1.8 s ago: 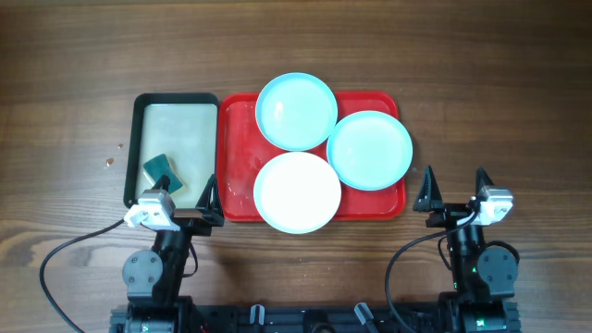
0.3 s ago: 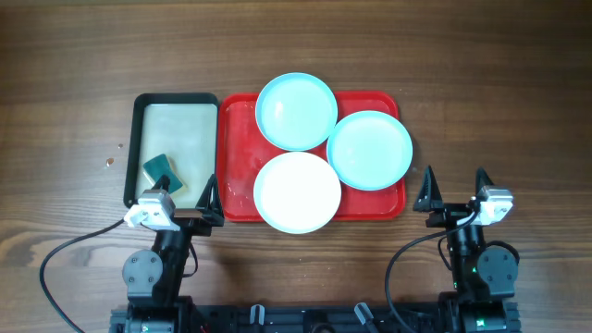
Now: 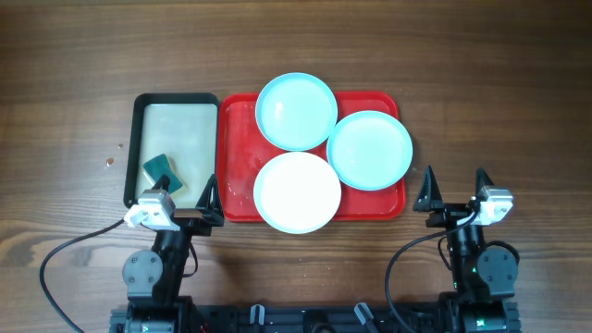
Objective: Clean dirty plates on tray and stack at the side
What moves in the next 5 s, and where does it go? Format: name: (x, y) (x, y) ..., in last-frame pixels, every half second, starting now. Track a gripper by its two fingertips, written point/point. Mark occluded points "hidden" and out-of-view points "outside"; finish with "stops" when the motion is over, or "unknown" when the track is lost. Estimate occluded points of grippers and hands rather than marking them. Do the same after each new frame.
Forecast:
robot's left gripper: (166, 176)/(212, 173) (166, 176)/(212, 173) (166, 176)/(212, 173) (166, 176)/(212, 173) (147, 158)/(198, 149) (150, 123)/(202, 109) (159, 140)/(187, 130) (150, 144)/(175, 133) stops
robot's right gripper: (429, 167)/(477, 169) (429, 167)/(477, 169) (417, 171)/(464, 167) (409, 175)/(454, 167) (425, 158)/(477, 148) (406, 100)/(453, 101) (361, 100)/(384, 101) (338, 98)/(353, 96) (338, 100)/(343, 99) (333, 100)/(338, 99) (333, 101)/(338, 101)

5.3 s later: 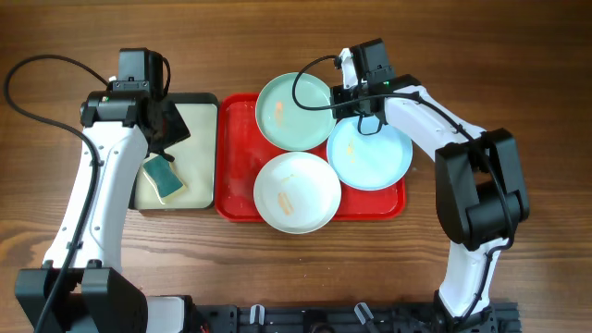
green and yellow sponge: (164, 179) (164, 179) (164, 179) (164, 179) (164, 179) (164, 179) (163, 179) (162, 179) (168, 170) (179, 157) (182, 156)
robot's left gripper: (150, 142)/(174, 132) (149, 142)/(174, 132) (149, 142)/(174, 132) (145, 144)/(169, 134) (145, 154)/(170, 142) (141, 179)/(158, 165) (149, 183)/(163, 170) (159, 181)/(160, 181) (170, 160)/(170, 160) (176, 150)/(176, 150) (178, 157)/(181, 156)

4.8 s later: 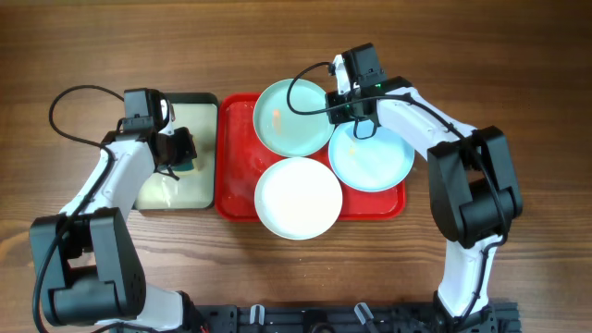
green and yellow sponge: (181, 156) (183, 156) (183, 156) (184, 156) (169, 130) (167, 126) (170, 139) (171, 142) (173, 138) (176, 131) (176, 126)
robot's left gripper: (178, 156)/(181, 156) (176, 158)/(183, 156) (176, 160)/(184, 157) (181, 160)/(181, 160) (166, 128)/(166, 128) (165, 131)/(166, 131) (168, 140)/(168, 140) (171, 143)/(171, 143) (167, 145)/(167, 145) (176, 135)/(176, 135) (176, 132)/(176, 132)

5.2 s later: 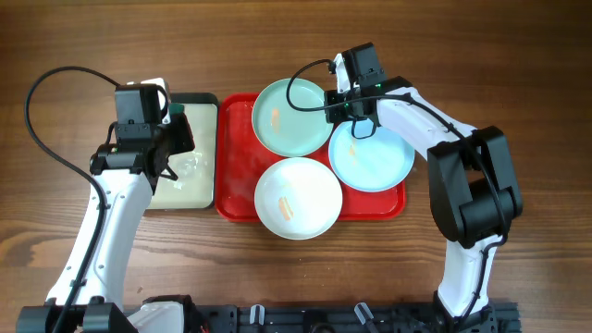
green plate: (292, 117) (288, 119) (278, 124) (269, 129) (271, 129) stops
green and yellow sponge: (176, 125) (172, 109) (204, 108) (236, 111) (249, 130) (255, 131) (253, 132) (252, 132) (253, 132) (265, 132) (268, 127)
robot's left gripper: (172, 128)/(172, 128) (169, 112)/(169, 112) (198, 112)/(198, 112) (237, 114)/(237, 114) (245, 132)/(245, 132) (258, 136)/(258, 136) (277, 125)/(277, 125) (247, 122)/(247, 122) (250, 134)/(250, 134) (265, 135)/(265, 135) (281, 136)/(281, 136)
robot's right gripper: (330, 108)/(330, 108) (325, 110)/(325, 110) (309, 118)/(310, 118) stops

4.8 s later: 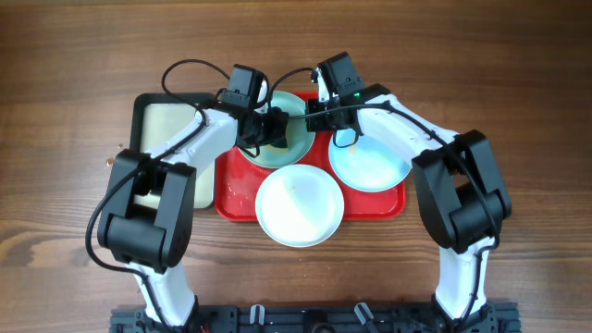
green plate: (276, 130) (272, 130) (271, 130) (271, 130) (272, 130) (272, 130) (273, 130) (274, 130) (272, 122) (262, 100) (237, 94)
green and yellow sponge: (276, 134) (253, 113) (200, 134) (174, 160) (177, 166) stops
robot's left gripper: (278, 136)/(278, 136) (276, 117)/(276, 117) (186, 135)/(186, 135) (171, 166)/(172, 166) (172, 166)/(172, 166) (170, 167)/(171, 167) (171, 173)/(171, 173) (171, 172)/(171, 172) (173, 167)/(173, 167) stops
robot's right gripper: (311, 118)/(311, 118) (309, 118)/(309, 118) (308, 118)/(309, 118) (308, 118)/(309, 118) (304, 115)/(314, 114) (309, 115)/(312, 115) (310, 115)/(311, 115) (309, 116)/(312, 116) (306, 101)/(306, 101) (303, 85)/(304, 85) (271, 86)/(272, 86)

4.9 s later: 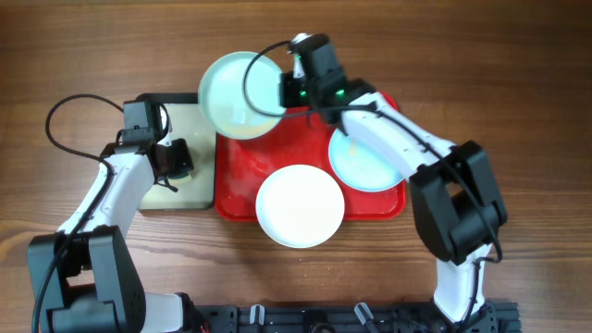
green plate: (242, 95) (217, 88) (192, 80) (183, 78) (173, 76) (167, 72) (167, 68) (169, 68) (177, 78) (197, 95) (211, 99)
robot's right gripper: (283, 83)/(283, 83) (249, 80)/(249, 80) (233, 64)/(234, 63) (221, 56)/(221, 56) (194, 50)/(194, 49) (185, 43)/(185, 42) (185, 41)/(185, 41) (185, 42)/(185, 41) (189, 41)/(189, 41) (226, 74)/(226, 74) (291, 67)/(291, 67)

